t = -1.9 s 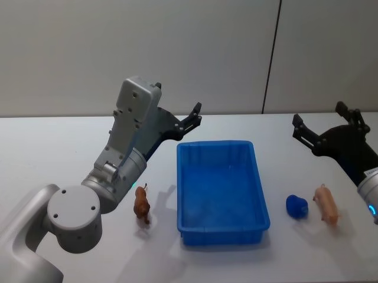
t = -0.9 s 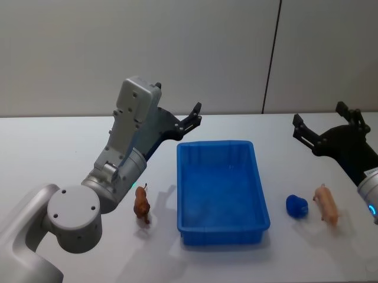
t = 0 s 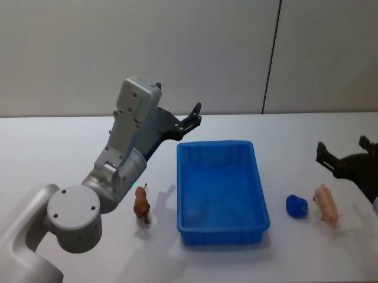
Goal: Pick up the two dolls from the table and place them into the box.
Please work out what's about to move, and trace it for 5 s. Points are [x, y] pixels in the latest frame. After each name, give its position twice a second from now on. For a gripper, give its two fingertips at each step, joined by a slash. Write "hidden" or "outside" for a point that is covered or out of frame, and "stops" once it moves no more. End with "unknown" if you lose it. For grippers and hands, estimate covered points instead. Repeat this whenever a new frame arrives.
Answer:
pink toy pig: [326, 205] [326, 205] [326, 205] [326, 204] [327, 203] [325, 190] [313, 167] [279, 161] [231, 181] [206, 191] [203, 190]
robot's right gripper: [320, 144]/[359, 138] [324, 167]/[361, 161] [317, 181]/[351, 177] [313, 192]/[344, 188] [316, 199]/[333, 198] [316, 187]/[328, 186] [305, 161]/[317, 159] [274, 144]/[285, 140] [232, 146]/[247, 137] [225, 151]/[253, 136] [259, 156]/[290, 143]

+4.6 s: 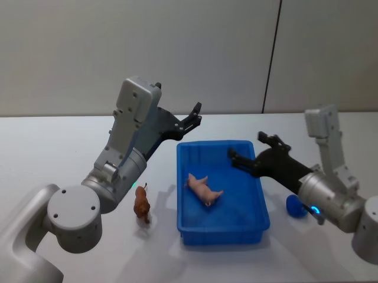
small blue toy: [297, 206] [297, 206] [297, 206] [297, 206] [297, 206] [297, 206] [295, 189] [268, 184] [241, 180] [220, 177] [222, 182]
robot's right gripper: [230, 151]/[258, 136] [267, 159]/[299, 147] [292, 182]/[324, 172] [292, 201]/[323, 191] [289, 209]/[316, 200] [294, 208]/[307, 204] [295, 191]/[304, 188] [284, 162]/[291, 159] [245, 154]/[250, 151] [223, 165]/[239, 154] [233, 157]/[262, 140]

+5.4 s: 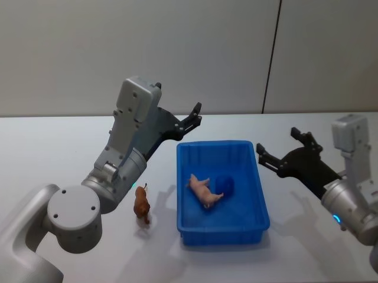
brown toy lion: [142, 205] [142, 205] [142, 205] [142, 205] [142, 205] [142, 205] [142, 205] [142, 205] [142, 204] [144, 203] [142, 196]
robot's left gripper: [161, 86]/[199, 105] [159, 88]/[197, 107] [146, 102]/[184, 115] [139, 124]/[176, 133] [137, 147]/[172, 154] [135, 168]/[169, 172] [132, 183]/[166, 186] [131, 193]/[165, 195] [131, 200]/[162, 202] [139, 200]/[156, 201] [138, 197]/[152, 198]
robot's right gripper: [258, 147]/[290, 132] [271, 143]/[305, 128] [275, 142]/[310, 127] stops

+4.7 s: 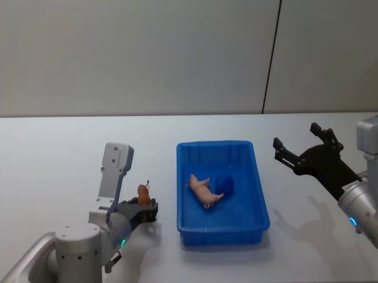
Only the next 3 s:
brown toy lion: [144, 202] [141, 191] [147, 157] [174, 144] [201, 130] [209, 206] [209, 206]
robot's left gripper: [140, 200]/[154, 200] [136, 190]/[151, 191] [141, 158]/[157, 161] [164, 129]/[179, 134] [192, 120]/[208, 128] [199, 118]/[228, 136] [175, 111]/[207, 131]

